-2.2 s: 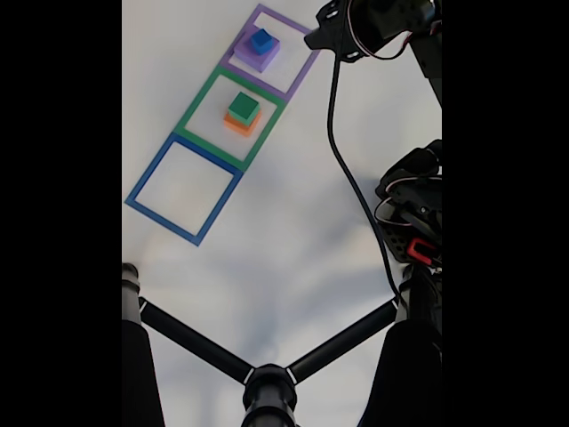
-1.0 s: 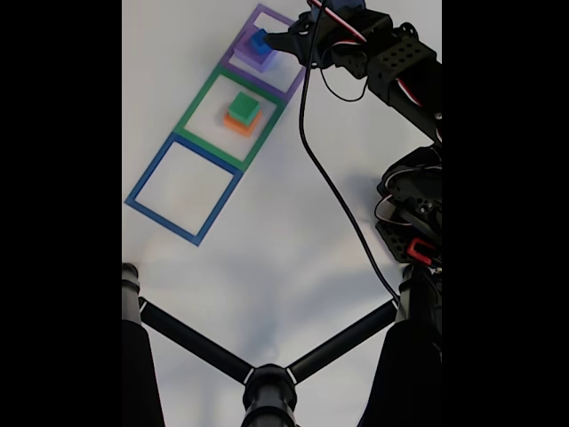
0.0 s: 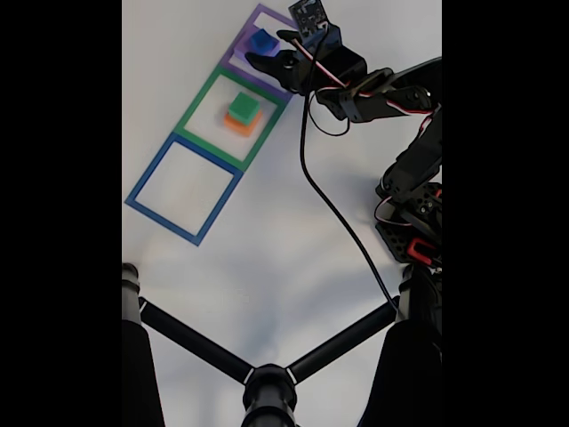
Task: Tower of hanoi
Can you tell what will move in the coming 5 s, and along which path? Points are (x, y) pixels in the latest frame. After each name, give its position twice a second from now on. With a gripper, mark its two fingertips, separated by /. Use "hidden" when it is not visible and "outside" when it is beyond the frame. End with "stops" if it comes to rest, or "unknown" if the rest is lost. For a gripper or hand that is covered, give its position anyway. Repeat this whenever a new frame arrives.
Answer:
small blue cube: (261, 42) (261, 42) (261, 42) (260, 43) (258, 44) (255, 47) (255, 44) (244, 34) (264, 46) (263, 69) (244, 85)
black robot gripper: (245, 55)/(277, 33) (238, 53)/(269, 31) (236, 48)/(262, 29) (241, 52)/(266, 36) (246, 56)/(269, 43) (246, 56)/(266, 44) (246, 53)/(265, 43) (236, 44)/(254, 31) (259, 61)/(274, 42) (257, 85)/(274, 64) (238, 98)/(255, 78)

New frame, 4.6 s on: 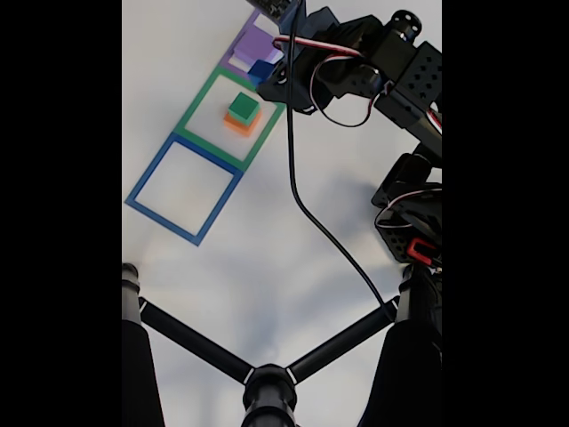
small blue cube: (261, 74) (240, 87) (242, 90) (244, 93) (244, 96) (242, 99) stops
black robot gripper: (256, 90)/(273, 68) (234, 100)/(251, 81) (236, 101)/(252, 84) (238, 104)/(254, 87) (237, 106)/(253, 89) (234, 111)/(251, 92) (227, 116)/(247, 88) (224, 90)/(244, 62) (245, 36)/(259, 22) (272, 12)/(290, 2) (260, 30)/(291, 10)

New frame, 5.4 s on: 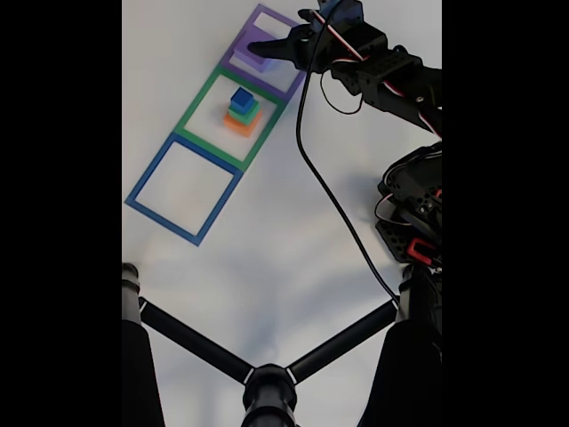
large purple block: (257, 49) (257, 49) (257, 49) (257, 49) (257, 49) (257, 49) (257, 48) (258, 44) (258, 44) (244, 19) (222, 5)
black robot gripper: (248, 47)/(299, 13) (241, 60)/(289, 22) (241, 72)/(286, 34) (236, 72)/(281, 35) (231, 69)/(274, 33) (232, 65)/(272, 34) (235, 61)/(272, 34) (241, 57)/(274, 35) (242, 57)/(275, 34) (226, 24)/(259, 14) (208, 15)/(238, 0)

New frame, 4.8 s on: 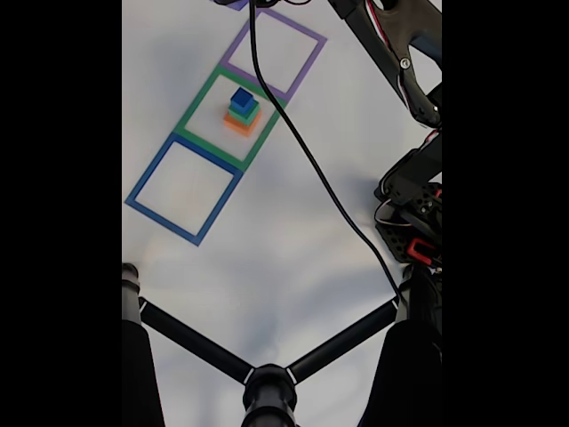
large purple block: (233, 0) (212, 37) (209, 106) (208, 151) (200, 163) (192, 175) (191, 180) stops
black robot gripper: (214, 0)/(247, 0) (203, 57)/(231, 18) (202, 130)/(224, 78) (202, 173)/(216, 126) (195, 184)/(207, 139) (188, 196)/(198, 153) (187, 200)/(196, 158) (183, 206)/(192, 160) (173, 198)/(182, 152) (227, 135)/(234, 109) (260, 96)/(272, 80)

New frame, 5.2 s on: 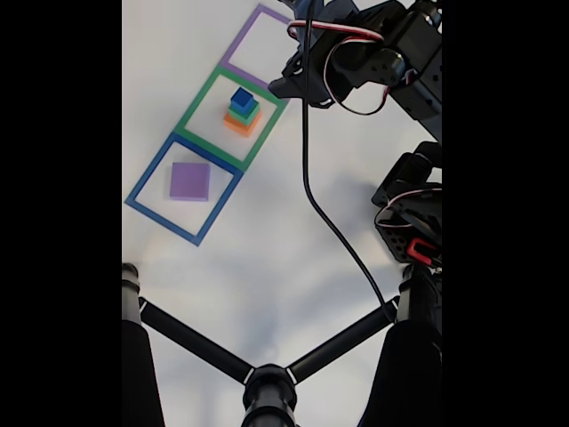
small blue cube: (242, 101) (242, 101) (242, 101) (242, 101) (242, 100) (242, 99) (243, 99) (236, 91) (242, 102) (252, 118) (237, 141)
black robot gripper: (269, 87)/(283, 72) (244, 105)/(271, 70) (236, 108)/(263, 73) (228, 111)/(255, 77) (227, 111)/(250, 81) (230, 108)/(248, 85) (233, 108)/(248, 89) (226, 101)/(241, 82) (233, 114)/(248, 91) (245, 133)/(258, 105) (232, 155)/(242, 127)

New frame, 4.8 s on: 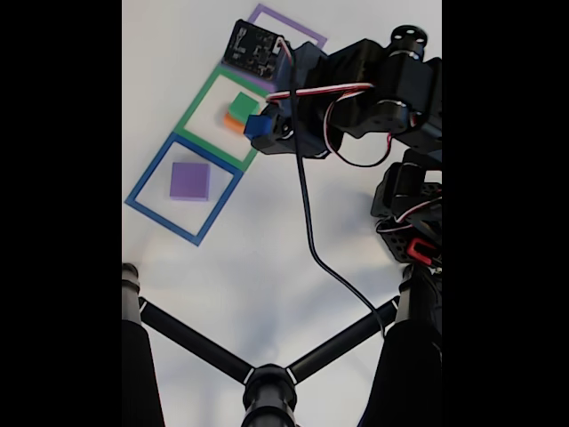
small blue cube: (258, 128) (206, 160) (194, 166) (189, 171) stops
black robot gripper: (252, 144)/(265, 113) (202, 172)/(208, 148) (189, 177)/(195, 154) (184, 181)/(190, 160) (182, 192)/(188, 163) (175, 198)/(183, 156) (197, 133)/(203, 113) (265, 102)/(272, 87) (267, 113)/(290, 81) (238, 127)/(271, 80) (231, 130)/(262, 85)

